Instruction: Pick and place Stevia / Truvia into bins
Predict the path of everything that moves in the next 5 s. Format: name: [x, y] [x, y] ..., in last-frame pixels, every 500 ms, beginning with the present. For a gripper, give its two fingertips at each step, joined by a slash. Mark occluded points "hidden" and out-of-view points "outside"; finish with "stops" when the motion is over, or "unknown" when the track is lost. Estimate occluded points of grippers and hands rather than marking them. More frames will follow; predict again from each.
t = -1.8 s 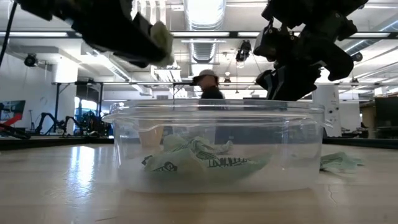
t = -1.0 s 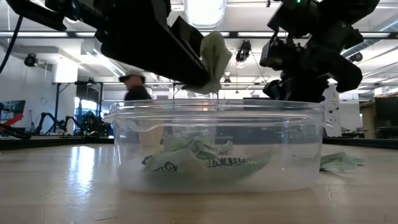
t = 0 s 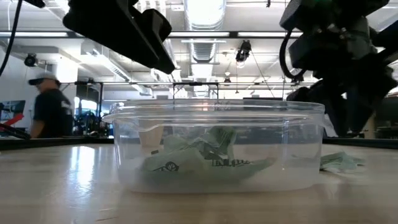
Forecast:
green stevia packet: [343, 160] [343, 160] [343, 160] [343, 160] [338, 158] [331, 149] [299, 93] [291, 60] [278, 71] [263, 100] [259, 129]
robot's left gripper: [170, 71]/[158, 65] [171, 73]/[160, 69] [170, 75]/[158, 71] [170, 75]/[158, 71] [166, 81]/[153, 79] [163, 86]/[151, 84] [141, 93]/[129, 92] [132, 98]/[121, 98] [131, 100]/[120, 100] [130, 101]/[119, 101] [122, 101]/[110, 101]
robot's right gripper: [351, 131]/[341, 134] [350, 140]/[340, 140] [344, 143]/[328, 143] [353, 152]/[326, 150] [351, 167]/[331, 164] [332, 158]/[332, 158] [287, 101]/[287, 101] [273, 40]/[273, 40] [263, 68]/[263, 68] [267, 55]/[250, 63] [280, 55]/[253, 67]

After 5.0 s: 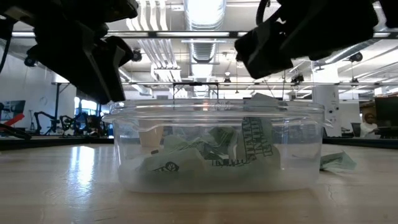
small white truvia packet: hidden hidden hidden hidden hidden [182, 98] [185, 117] hidden hidden hidden hidden
robot's left gripper: [122, 101]/[110, 101] [131, 127]/[123, 133] [148, 135]/[140, 138] [146, 157]/[138, 161] [142, 154]/[141, 155] [169, 103]/[169, 104] [182, 111]/[182, 111] [185, 110]/[185, 111] [186, 103]/[187, 106] [169, 73]/[168, 73] [153, 59]/[148, 58]
robot's right gripper: [280, 55]/[253, 67] [283, 66]/[267, 72] [289, 75]/[273, 80] [293, 85]/[279, 89] [293, 88]/[283, 91] [292, 100]/[285, 101] [291, 99]/[284, 100] [291, 100]/[285, 101] [271, 113]/[268, 112] [243, 121]/[242, 120] [238, 123]/[233, 120]

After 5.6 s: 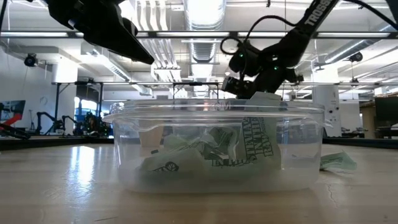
robot's left gripper: [151, 60]/[148, 58] [149, 62]/[146, 60] [149, 62]/[145, 60] [148, 63]/[144, 62] [148, 64]/[144, 62] [147, 66]/[143, 64] [147, 66]/[143, 65] [145, 70]/[141, 70] stops
robot's right gripper: [227, 138]/[222, 135] [230, 147]/[226, 146] [228, 138]/[228, 138] [214, 103]/[214, 103] [196, 99]/[196, 99] [191, 109]/[190, 109] [196, 100]/[191, 102] [222, 101]/[216, 102] [245, 110]/[238, 112] [235, 127]/[227, 128] [232, 133]/[226, 133]

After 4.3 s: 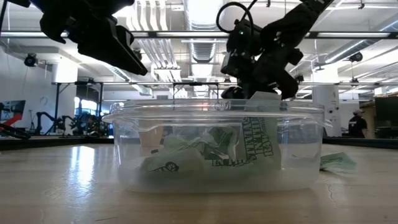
green stevia packet: hidden hidden hidden hidden hidden hidden [249, 110] [254, 73] [256, 64] [252, 75] [271, 131]
robot's left gripper: [145, 71]/[141, 70] [144, 73]/[140, 73] [144, 72]/[141, 72] [146, 71]/[142, 70] [145, 72]/[141, 71] [145, 72]/[141, 72] [145, 72]/[141, 71] [146, 70]/[142, 70] [146, 70]/[143, 69] [148, 68]/[144, 67] [138, 74]/[133, 72]
robot's right gripper: [234, 124]/[228, 125] [232, 131]/[226, 131] [231, 136]/[226, 136] [230, 146]/[225, 145] [230, 154]/[227, 154] [238, 152]/[238, 152] [249, 128]/[249, 128] [236, 90]/[236, 90] [254, 99]/[254, 99] [247, 110]/[245, 110] [252, 97]/[235, 100]

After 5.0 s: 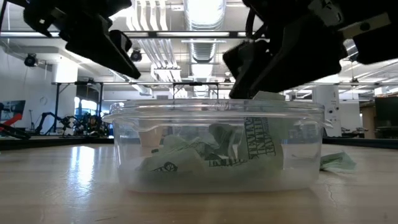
small white truvia packet: hidden hidden hidden hidden hidden hidden hidden [6, 134] [104, 104] [183, 85] [190, 110]
robot's left gripper: [138, 74]/[133, 72] [92, 69]/[81, 61] outside outside outside outside outside outside [141, 79]/[141, 79] [183, 79]/[183, 80] [189, 105]/[190, 105]
robot's right gripper: [252, 97]/[235, 100] [278, 72]/[267, 74] [307, 118]/[297, 119] [301, 119]/[294, 120] [299, 118]/[292, 118] [297, 116]/[290, 116] [296, 115]/[290, 116] [295, 115]/[289, 115] [294, 114]/[289, 114] [297, 117]/[291, 117] [300, 124]/[294, 124]

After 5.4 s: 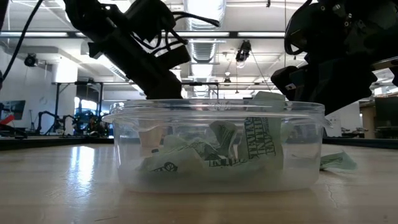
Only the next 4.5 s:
green stevia packet: [333, 162] [333, 162] [333, 162] [333, 162] [333, 162] [333, 162] [332, 163] [331, 164] [325, 161] [322, 138]
robot's left gripper: [190, 114]/[190, 115] [194, 118]/[194, 118] [194, 112]/[197, 115] [182, 90]/[184, 92] [170, 76]/[171, 76] [161, 84]/[161, 86] [161, 80]/[161, 81] [161, 80]/[161, 81] [160, 80]/[160, 82] [151, 88]/[150, 90]
robot's right gripper: [299, 123]/[293, 123] [299, 124]/[294, 124] [300, 125]/[294, 125] [300, 125]/[295, 125] [322, 142]/[310, 145] [333, 141]/[310, 148] [334, 164]/[312, 164] [340, 173]/[321, 169] [336, 171]/[333, 170] [327, 142]/[327, 142]

